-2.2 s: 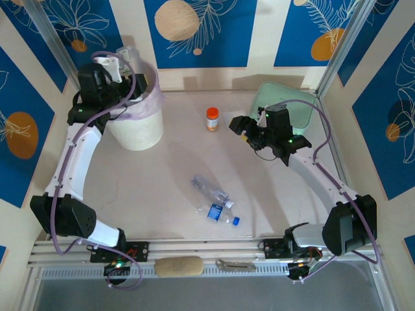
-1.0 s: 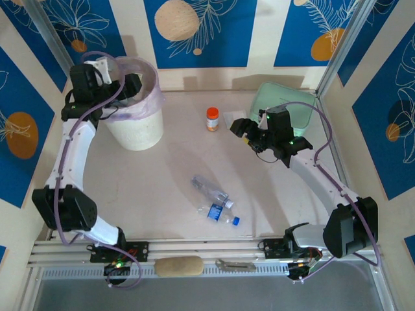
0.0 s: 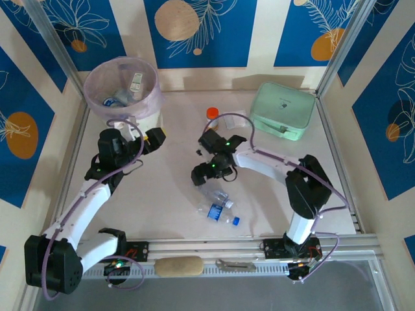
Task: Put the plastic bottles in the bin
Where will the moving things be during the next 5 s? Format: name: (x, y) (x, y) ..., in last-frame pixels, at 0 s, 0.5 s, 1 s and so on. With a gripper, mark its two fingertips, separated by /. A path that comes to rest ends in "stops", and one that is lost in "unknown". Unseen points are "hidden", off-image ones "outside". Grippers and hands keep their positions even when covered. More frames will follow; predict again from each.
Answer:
unlabelled clear bottle with white cap: (211, 190) (213, 191) (217, 189) (218, 189) (226, 168) (226, 160) (226, 152) (223, 146) (217, 143) (199, 125) (154, 83)
robot's left gripper: (149, 137)/(164, 131) (151, 142)/(164, 134) (157, 144)/(171, 136) (163, 143)/(177, 136) (172, 145)/(186, 138) (201, 157)/(214, 153) (222, 158)/(232, 156) (226, 158)/(232, 157) (223, 158)/(229, 157) (200, 133)/(208, 134) (145, 93)/(156, 95)
robot's right gripper: (199, 182)/(217, 174) (201, 191)/(216, 177) (205, 186)/(216, 175) (207, 184)/(215, 176) (219, 156)/(229, 153) (225, 135)/(235, 138) (223, 136)/(232, 140) (225, 137)/(233, 141) (226, 131)/(240, 140) (237, 130)/(251, 139) (233, 132)/(247, 141)

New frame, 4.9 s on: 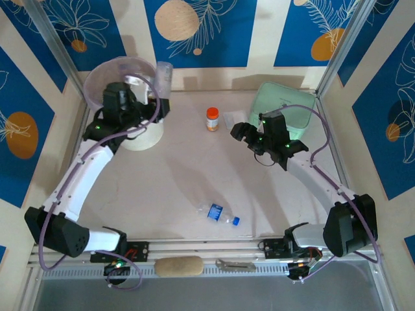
unlabelled clear bottle with white cap: (161, 86) (123, 72) (110, 71) (125, 80) (129, 82) stops
bottle with blue cap and label: (218, 214) (218, 214) (218, 214) (218, 214) (218, 214) (218, 214) (218, 214) (218, 214) (218, 214) (217, 207) (225, 170)
robot's left gripper: (158, 100)/(168, 101) (107, 81)/(119, 81) (104, 82)/(116, 81) (99, 86)/(124, 85) (100, 82)/(126, 80) (136, 114)/(157, 111) (154, 135)/(172, 131) (156, 138)/(173, 132) (152, 138)/(170, 132) (152, 138)/(170, 132) (172, 139)/(188, 136)
robot's right gripper: (234, 132)/(247, 141) (234, 133)/(247, 142) (235, 133)/(249, 141) (236, 134)/(250, 143) (233, 136)/(247, 144) (211, 146)/(228, 148) (194, 197)/(211, 183) (203, 214)/(216, 194) (206, 213)/(214, 200) (205, 205)/(214, 195) (216, 152)/(229, 151)

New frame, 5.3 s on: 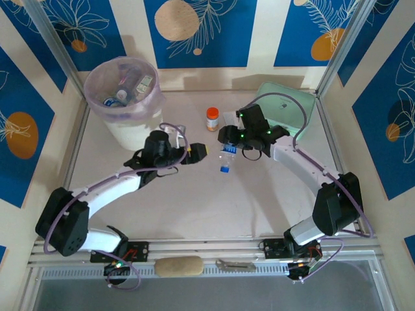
bottle with blue cap and label: (229, 150) (223, 150) (219, 153) (216, 155) (210, 149) (197, 136) (150, 108) (101, 80) (102, 80) (105, 87) (108, 89)
robot's left gripper: (191, 150)/(207, 149) (211, 163)/(225, 164) (220, 155)/(230, 156) (221, 155)/(229, 156) (215, 161)/(222, 161) (199, 140)/(208, 141) (157, 96)/(168, 98) (97, 81)/(110, 79) (99, 82)/(111, 79) (94, 84)/(117, 79) (94, 99)/(117, 92)
robot's right gripper: (222, 137)/(234, 140) (219, 136)/(229, 141) (212, 141)/(222, 146) (212, 141)/(223, 146) (220, 135)/(234, 143) (228, 142)/(241, 152) (225, 143)/(238, 152) (225, 144)/(238, 154) (226, 145)/(239, 154) (226, 145)/(239, 154) (231, 143)/(245, 152)

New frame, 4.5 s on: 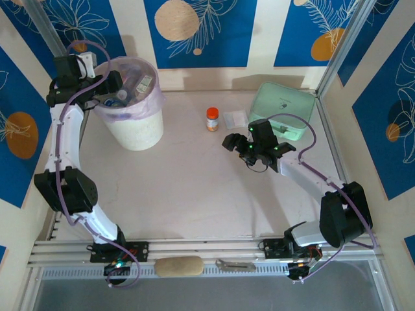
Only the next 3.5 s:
robot's left gripper: (94, 83)/(117, 79) (95, 103)/(118, 96) (127, 152)/(147, 145) (119, 144)/(142, 142) (122, 146)/(145, 147) (125, 146)/(148, 148) (122, 149)/(144, 150) (122, 149)/(144, 150)
robot's right gripper: (226, 145)/(239, 154) (233, 143)/(247, 152) (249, 134)/(267, 139) (257, 136)/(276, 136) (259, 137)/(279, 136) (266, 143)/(287, 144) stops

